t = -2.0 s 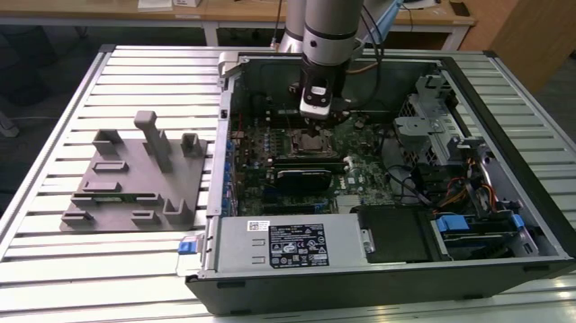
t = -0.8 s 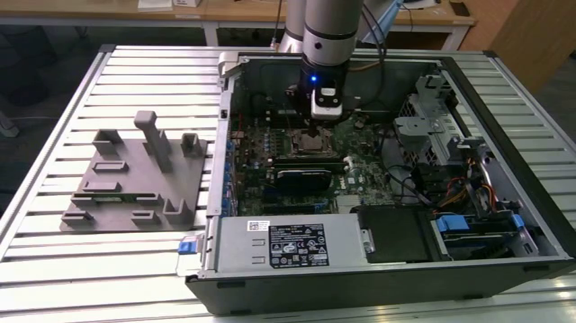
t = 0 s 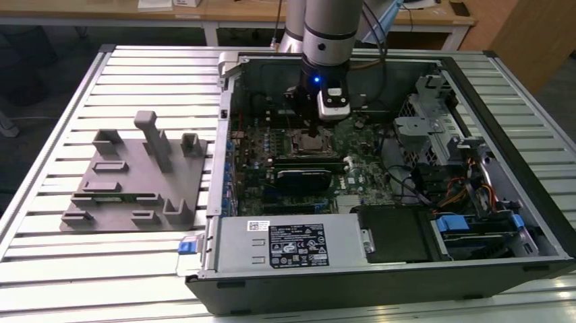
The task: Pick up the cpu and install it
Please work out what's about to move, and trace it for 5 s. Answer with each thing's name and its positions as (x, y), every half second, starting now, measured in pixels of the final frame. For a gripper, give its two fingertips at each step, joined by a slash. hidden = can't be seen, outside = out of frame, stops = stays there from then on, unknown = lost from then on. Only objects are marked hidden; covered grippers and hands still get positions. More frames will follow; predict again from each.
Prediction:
gripper: (311, 138)/(311, 138) (311, 138)/(311, 138) (311, 139)/(311, 138) (311, 139)/(311, 139) (311, 139)/(311, 139) (311, 139)/(311, 139) (311, 140)/(310, 140) (310, 140)/(310, 140) (306, 141)/(306, 141) (303, 142)/(302, 142) (299, 143)/(299, 143)

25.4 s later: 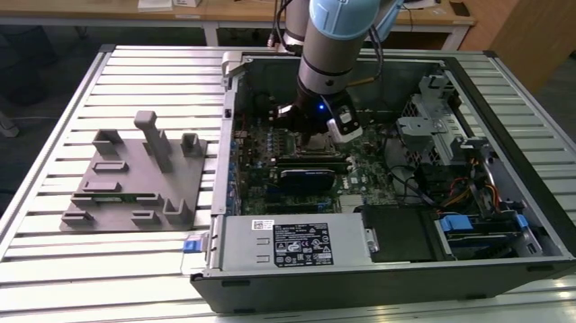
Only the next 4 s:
gripper: (303, 143)/(303, 143) (304, 139)/(304, 139) (305, 137)/(305, 137) (309, 139)/(308, 139) (309, 143)/(309, 143) (312, 142)/(311, 142) (313, 141)/(313, 141) stops

